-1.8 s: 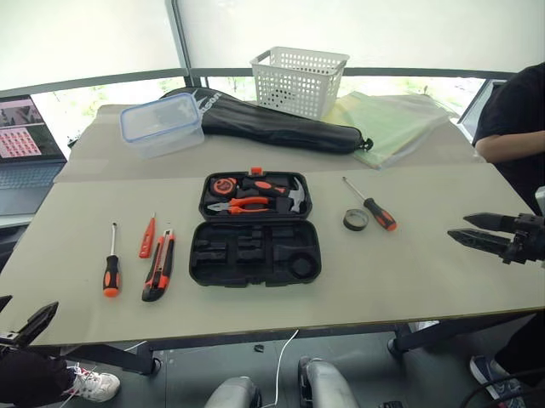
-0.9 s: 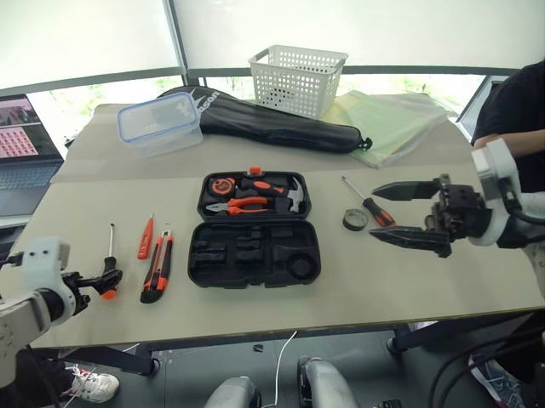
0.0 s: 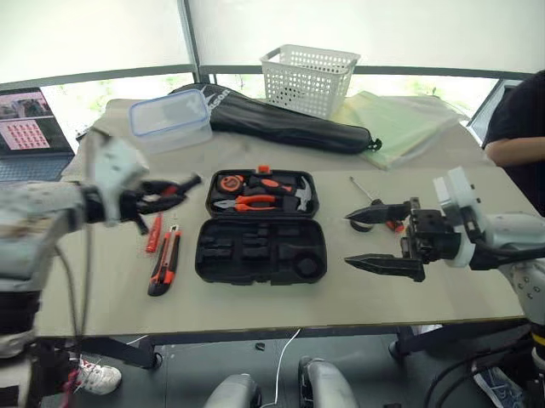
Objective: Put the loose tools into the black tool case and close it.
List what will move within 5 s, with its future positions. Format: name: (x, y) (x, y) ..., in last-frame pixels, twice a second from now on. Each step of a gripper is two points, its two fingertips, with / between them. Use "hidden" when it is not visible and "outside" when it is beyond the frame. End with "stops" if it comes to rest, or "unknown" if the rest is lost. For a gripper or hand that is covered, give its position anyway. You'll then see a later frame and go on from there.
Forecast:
black and orange screwdriver: (192, 183) (237, 210) (253, 222) (251, 224) (251, 227) (251, 227) (248, 228) stops
black and orange screwdriver: (382, 206) (382, 206) (382, 206) (382, 206) (382, 206) (382, 206) (378, 205) (375, 204) (333, 195) (284, 214) (272, 232)
left gripper: (181, 186)/(187, 197) (222, 209)/(224, 216) (237, 219)/(238, 224) (239, 220)/(240, 225) (245, 223)/(246, 227) (246, 211)/(249, 219) (253, 190)/(259, 220) (257, 184)/(264, 226) (227, 212)/(231, 253) (203, 228)/(207, 269) (199, 226)/(204, 266)
right gripper: (344, 217)/(344, 259) (353, 218)/(346, 259) (356, 215)/(346, 255) (352, 215)/(343, 255) (350, 218)/(341, 257) (367, 220)/(351, 251) (392, 214)/(370, 233) (396, 211)/(379, 221) (355, 199)/(347, 211) (309, 209)/(306, 225) (291, 224)/(291, 239)

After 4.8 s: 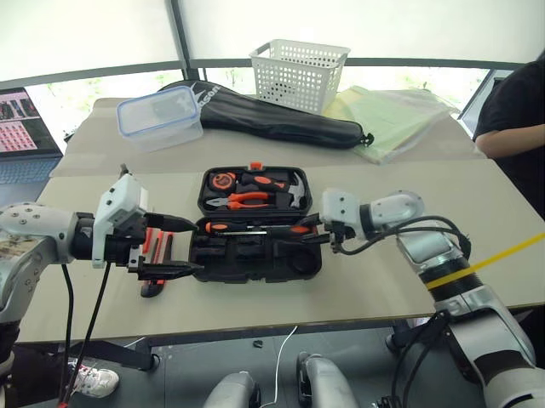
orange voltage tester pen: (146, 235) (146, 235) (146, 235) (145, 236) (139, 239) (152, 232) (143, 235) (140, 233) (146, 233) (227, 242) (231, 243)
black tape roll: hidden hidden hidden hidden (349, 216) hidden (353, 218) (357, 218) stops
left gripper: (200, 228)/(204, 268) (198, 224)/(204, 263) (196, 219)/(204, 258) (174, 227)/(187, 261) (72, 270)/(109, 285) (126, 246)/(133, 248) (146, 229)/(152, 235) (144, 224)/(149, 229) (151, 224)/(156, 229) (227, 238)/(230, 247) (229, 236)/(230, 249)
right gripper: (297, 222)/(296, 240) (283, 226)/(282, 238) (269, 230)/(268, 236) (270, 227)/(270, 237) (297, 200)/(299, 237) (294, 207)/(293, 250) (301, 212)/(295, 254) (310, 210)/(301, 252) (315, 218)/(307, 260) (327, 249)/(323, 291) (327, 246)/(321, 287)

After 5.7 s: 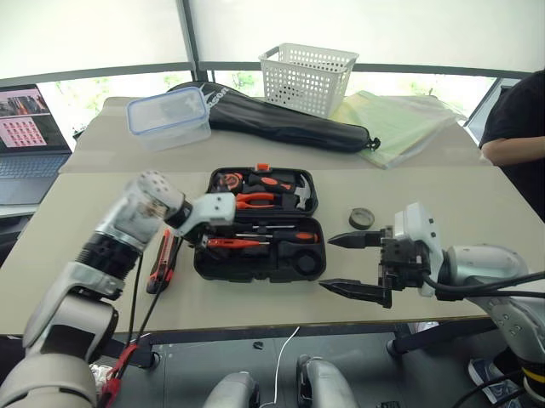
orange and black utility knife: (158, 262) (158, 262) (158, 262) (158, 262) (159, 262) (161, 259) (168, 253) (207, 258) (242, 265) stops
left gripper: (231, 232)/(229, 252) (236, 235)/(232, 252) (237, 242)/(232, 252) (187, 250)/(196, 263) (131, 266)/(152, 280) (157, 270)/(167, 274) (166, 258)/(174, 265) (201, 253)/(200, 268) (236, 250)/(226, 279) (230, 253)/(225, 265) (231, 253)/(227, 259)
right gripper: (327, 241)/(318, 282) (326, 239)/(317, 279) (324, 237)/(315, 275) (317, 233)/(310, 271) (306, 232)/(303, 270) (306, 234)/(301, 273) (311, 233)/(303, 272) (316, 237)/(307, 277) (320, 241)/(310, 281) (318, 244)/(309, 285) (317, 244)/(309, 286)

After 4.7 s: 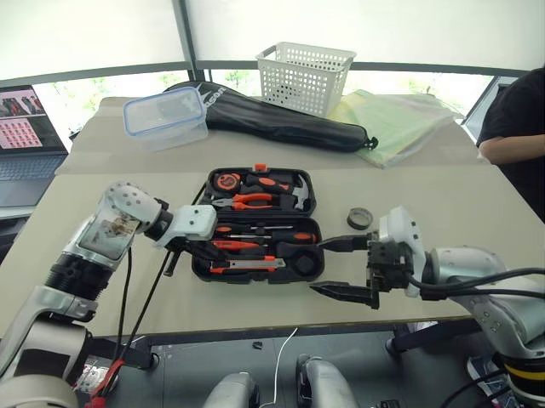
black tape roll: (360, 219) (364, 221) (364, 221) (364, 221) (364, 221) (363, 220) (361, 218) (358, 218) (355, 217) (358, 216) (349, 222)
left gripper: (228, 254)/(225, 260) (234, 253)/(230, 258) (243, 250)/(240, 256) (245, 251)/(242, 257) (247, 252)/(244, 258) (244, 239)/(241, 254) (242, 225)/(238, 250) (230, 211)/(230, 247) (225, 212)/(227, 253) (224, 208)/(228, 251) (227, 213)/(227, 256)
right gripper: (317, 245)/(308, 286) (317, 245)/(310, 286) (319, 247)/(312, 287) (319, 248)/(311, 288) (318, 248)/(311, 288) (330, 242)/(321, 279) (342, 236)/(331, 270) (351, 219)/(342, 240) (343, 210)/(338, 218) (357, 212)/(352, 221) (346, 224)/(340, 232)

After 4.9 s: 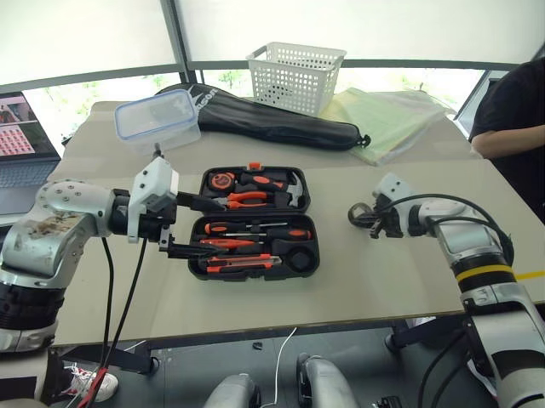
black and orange screwdriver: (243, 227) (243, 227) (243, 227) (243, 227) (244, 234) (247, 250) (250, 263) (251, 264) (253, 252) (256, 237) (260, 229)
black and orange screwdriver: (272, 234) (272, 234) (272, 234) (272, 234) (274, 241) (279, 259) (284, 274) (285, 274) (286, 261) (288, 245) (290, 235)
orange voltage tester pen: (230, 243) (230, 243) (230, 243) (230, 243) (231, 251) (234, 270) (236, 286) (237, 286) (241, 273) (245, 257) (250, 247)
orange and black utility knife: (239, 263) (239, 263) (239, 263) (239, 263) (241, 272) (245, 293) (249, 310) (250, 311) (254, 296) (258, 278) (262, 267)
black tape roll: (361, 215) (300, 251) (301, 257) (300, 259) (303, 267) (312, 287) (318, 303) (321, 305) (322, 290) (323, 270) (324, 258)
black tool case: (255, 225) (255, 225) (255, 225) (255, 225) (256, 232) (261, 249) (265, 263) (266, 263) (268, 246) (270, 224) (274, 217)
left gripper: (227, 208)/(229, 251) (227, 234)/(219, 279) (227, 234)/(219, 278) (192, 229)/(192, 250) (181, 240)/(182, 243) (188, 262)/(189, 266) (186, 275)/(186, 280) (208, 228)/(211, 233) (210, 205)/(214, 211) (208, 189)/(212, 194) (201, 188)/(206, 195)
right gripper: (357, 216)/(352, 223) (301, 255)/(295, 267) (300, 253)/(301, 281) (327, 232)/(326, 249) (337, 233)/(336, 236) (336, 258)/(336, 262) (340, 271)/(339, 275) (334, 219)/(319, 229) (331, 200)/(318, 208) (329, 188)/(322, 194) (335, 189)/(331, 195)

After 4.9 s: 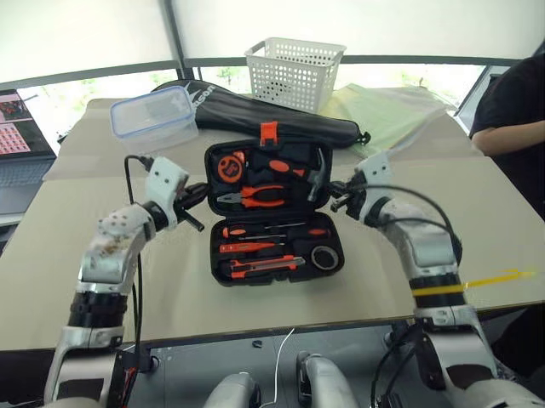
black tool case: (273, 212) (275, 238) (277, 249) (279, 247) (290, 246) (290, 247) (288, 248) (285, 245) (283, 243) (280, 239) (277, 235)
left gripper: (208, 184)/(210, 189) (172, 207)/(187, 220) (188, 213)/(200, 224) (234, 212)/(235, 216) (250, 201)/(250, 205) (280, 235)/(280, 240) (280, 239)/(280, 243) (284, 240)/(284, 244) (287, 241)/(287, 245) (288, 237)/(288, 241) (287, 235)/(287, 239)
right gripper: (328, 183)/(324, 188) (366, 214)/(355, 226) (355, 256)/(347, 266) (316, 283)/(315, 286) (347, 252)/(347, 254) (316, 266)/(315, 270) (326, 274)/(325, 276) (330, 268)/(329, 271) (333, 263)/(332, 266) (313, 258)/(313, 261) (318, 251)/(318, 253)

